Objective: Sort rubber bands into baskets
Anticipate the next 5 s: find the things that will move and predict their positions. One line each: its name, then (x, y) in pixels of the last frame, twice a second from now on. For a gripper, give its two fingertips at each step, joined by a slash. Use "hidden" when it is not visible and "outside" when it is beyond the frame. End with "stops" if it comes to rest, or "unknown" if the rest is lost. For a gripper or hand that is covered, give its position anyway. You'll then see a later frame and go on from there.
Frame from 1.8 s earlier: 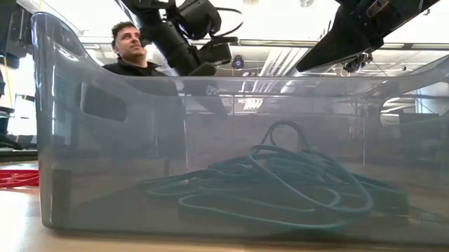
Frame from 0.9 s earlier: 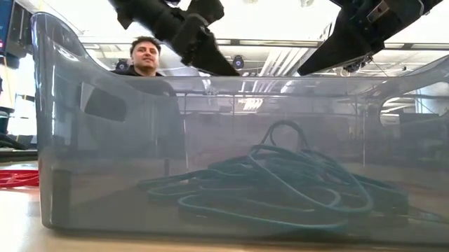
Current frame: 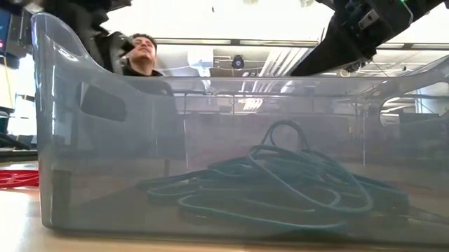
red rubber band: (21, 178) (21, 178) (21, 178) (21, 178) (26, 178) (84, 140) (177, 85) (194, 85) hidden hidden hidden
robot's left gripper: (121, 65)/(106, 57) (82, 97)/(62, 91) (73, 123)/(55, 120) (68, 155)/(48, 157) (65, 148)/(64, 148) (133, 67)/(133, 67) (198, 40)/(198, 40) (201, 34)/(201, 34) (189, 24)/(189, 24) (140, 70)/(140, 70) (137, 74)/(137, 74)
robot's right gripper: (293, 75)/(293, 75) (292, 73)/(292, 73) (292, 73)/(292, 73) (292, 74)/(292, 74) (292, 74)/(292, 74) (292, 74)/(292, 74) (291, 73)/(291, 73) (292, 74)/(292, 74) (278, 69)/(278, 69) (276, 89)/(276, 89) (276, 88)/(276, 88)

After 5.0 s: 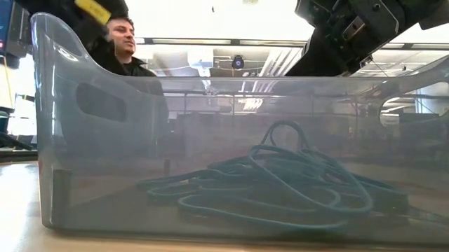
red rubber band: hidden (128, 78) (123, 102) hidden hidden hidden hidden hidden hidden hidden hidden
robot's left gripper: (137, 74)/(137, 74) (141, 19)/(141, 19) (145, 60)/(145, 60) (150, 89)/(150, 89) (169, 97)/(169, 97) (160, 127)/(160, 127) (162, 126)/(164, 126) (151, 125)/(146, 124) (148, 147)/(141, 152) (150, 155)/(149, 156) (144, 125)/(144, 125)

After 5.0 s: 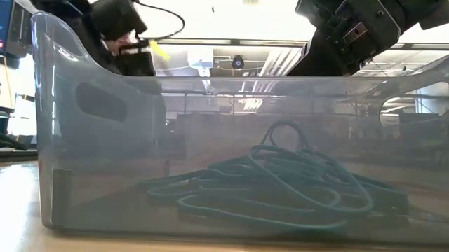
robot's left gripper: (144, 125)/(144, 125) (167, 73)/(167, 73) (208, 59)/(208, 59) (237, 82)/(237, 81) (233, 86)/(234, 84) (211, 62)/(211, 59) (171, 70)/(170, 67) (149, 106)/(148, 104) (153, 126)/(153, 126) (161, 138)/(161, 138) (169, 144)/(169, 144)

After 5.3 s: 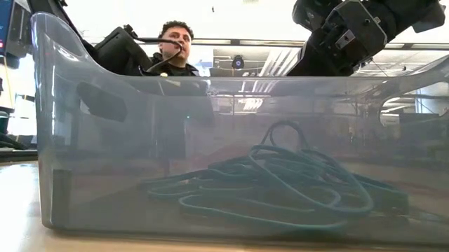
robot's left gripper: (167, 150)/(167, 151) (167, 151)/(167, 152) (165, 153)/(164, 154) (161, 144)/(158, 144) (158, 149)/(152, 151) (163, 160)/(160, 162) (157, 155)/(157, 155) (161, 86)/(161, 86) (156, 119)/(153, 119) (163, 137)/(157, 139) (160, 151)/(154, 153)

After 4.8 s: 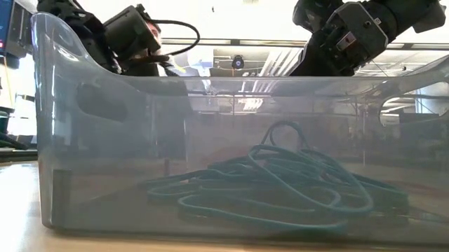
red rubber band: hidden hidden hidden hidden (207, 76) (228, 76) (233, 71) hidden hidden hidden hidden
robot's left gripper: (160, 142)/(154, 144) (159, 158)/(154, 160) (144, 151)/(144, 151) (172, 62)/(172, 62) (213, 42)/(213, 42) (236, 63)/(236, 63) (240, 48)/(240, 48) (245, 99)/(245, 99) (242, 103)/(242, 103) (247, 86)/(245, 83) (241, 60)/(237, 55)
robot's right gripper: (274, 95)/(274, 95) (274, 94)/(274, 94) (275, 95)/(275, 95) (274, 93)/(274, 93) (274, 93)/(274, 93) (283, 90)/(283, 90) (282, 88)/(282, 88) (283, 89)/(283, 89) (286, 93)/(286, 94) stops

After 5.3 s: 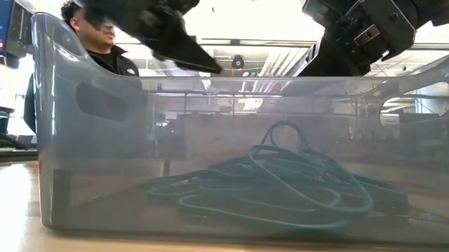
red rubber band: hidden hidden hidden hidden hidden (4, 137) (96, 117) hidden hidden hidden hidden
robot's left gripper: (225, 56)/(221, 50) (99, 55)/(75, 38) outside outside outside outside (114, 83)/(114, 83) (198, 65)/(198, 65) (229, 92)/(229, 92) (233, 108)/(233, 108) (251, 81)/(254, 78)

